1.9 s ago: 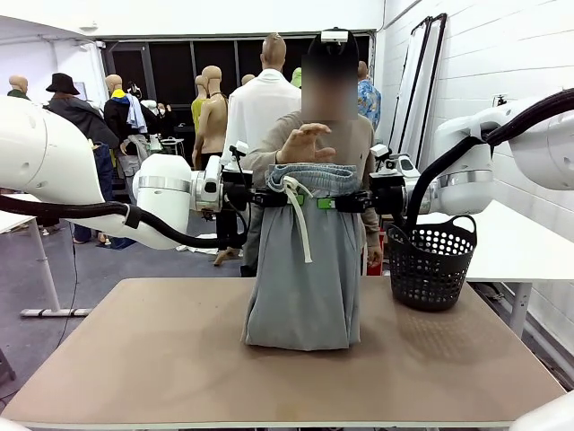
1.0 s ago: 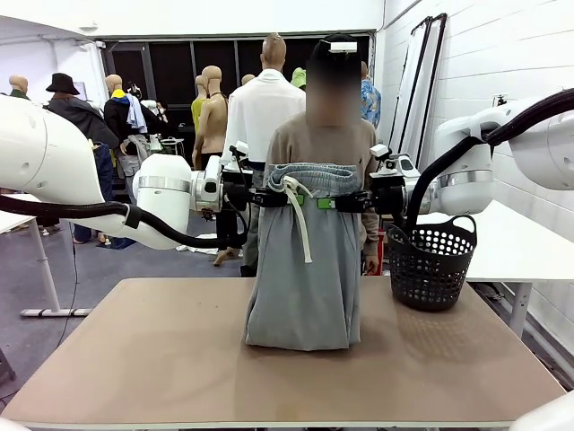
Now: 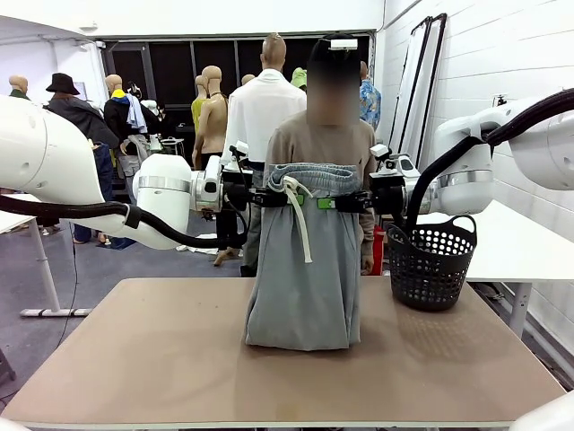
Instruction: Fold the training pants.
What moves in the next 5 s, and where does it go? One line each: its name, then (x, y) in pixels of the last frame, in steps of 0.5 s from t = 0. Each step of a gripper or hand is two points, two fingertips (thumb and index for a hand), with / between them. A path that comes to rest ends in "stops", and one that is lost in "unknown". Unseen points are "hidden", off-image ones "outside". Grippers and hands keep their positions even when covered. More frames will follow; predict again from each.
gray training pants with white drawstring: (305, 259) (305, 259) (300, 252) (297, 239) (293, 231) (293, 233) (294, 222) (295, 221) (294, 234) (293, 248) (293, 262)
black perforated plastic basket: (430, 265) (430, 265) (430, 265) (426, 232) (426, 211) (435, 202) (442, 203) (448, 205) (452, 207) stops
hand on the left: outside outside outside outside (363, 283)/(359, 294) (387, 281)/(386, 292) (388, 280)/(386, 291) (386, 281)/(384, 291) stops
hand on the right: (361, 270)/(365, 276) (384, 260)/(389, 267) (421, 236)/(429, 233) (408, 201)/(414, 203) (400, 187)/(403, 193) (409, 184)/(413, 190) (419, 186)/(422, 191) (421, 189)/(423, 195) (412, 194)/(410, 202) outside outside
robot's left gripper: (304, 200)/(303, 199) (303, 200)/(303, 199) (295, 191)/(295, 190) (292, 175)/(292, 174) (291, 169)/(290, 168) (291, 170)/(290, 169) (291, 157)/(291, 156) (292, 159)/(291, 158) (292, 181)/(292, 180) (287, 201)/(286, 201) (284, 230)/(283, 231)
robot's right gripper: (317, 203)/(317, 204) (317, 203)/(317, 204) (309, 192)/(309, 193) (302, 176)/(302, 177) (300, 171)/(300, 172) (301, 171)/(301, 172) (297, 158)/(297, 160) (295, 159)/(295, 161) (295, 182)/(295, 184) (296, 203)/(296, 204) (297, 233)/(297, 234)

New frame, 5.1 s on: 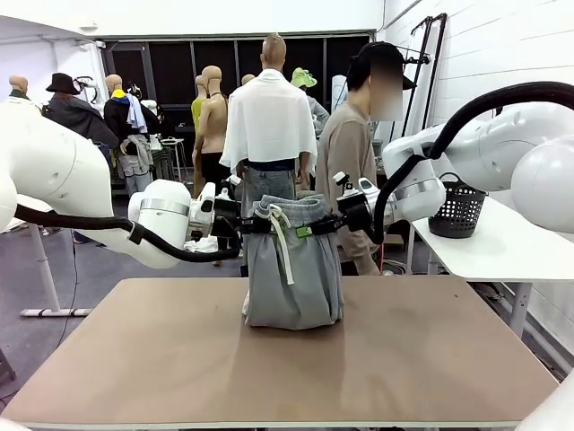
gray training pants with white drawstring: (293, 264) (293, 267) (293, 284) (294, 306) (294, 305) (294, 304) (293, 303) (293, 306) stops
hand on the left: (382, 281)/(379, 292) (359, 281)/(356, 291) outside outside outside outside outside outside outside (316, 259)/(314, 268) (315, 258)/(313, 268)
robot's left gripper: (284, 231)/(283, 231) (284, 230)/(284, 231) (283, 257)/(282, 258) (285, 287)/(284, 288) (285, 280)/(284, 281) (287, 281)/(286, 283) (287, 279)/(287, 280) (289, 289)/(288, 290) (289, 291)/(288, 292) (289, 291)/(288, 293) (282, 283)/(276, 291)
robot's right gripper: (297, 233)/(297, 233) (297, 230)/(297, 230) (297, 256)/(297, 256) (300, 284)/(299, 283) (300, 279)/(299, 278) (299, 281)/(298, 280) (298, 280)/(298, 279) (299, 288)/(298, 286) (301, 291)/(300, 289) (301, 291)/(299, 290) (309, 291)/(303, 284)

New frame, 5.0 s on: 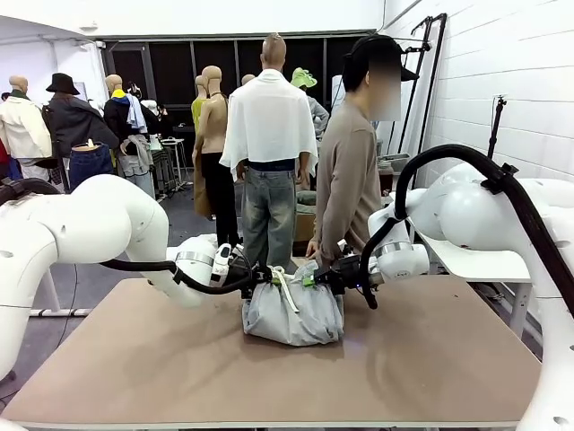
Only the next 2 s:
hand on the left: (315, 258)/(313, 268) (313, 258)/(313, 268) (314, 261)/(316, 270) (317, 261)/(319, 272) (322, 267)/(323, 277)
hand on the right: (310, 246)/(307, 257) (312, 247)/(308, 258) (315, 248)/(312, 258) (321, 249)/(319, 258) (320, 250)/(317, 258)
robot's left gripper: (282, 283)/(276, 291) (265, 269)/(254, 287) (244, 264)/(232, 284) stops
robot's right gripper: (309, 291)/(303, 284) (332, 293)/(320, 279) (350, 284)/(335, 271) stops

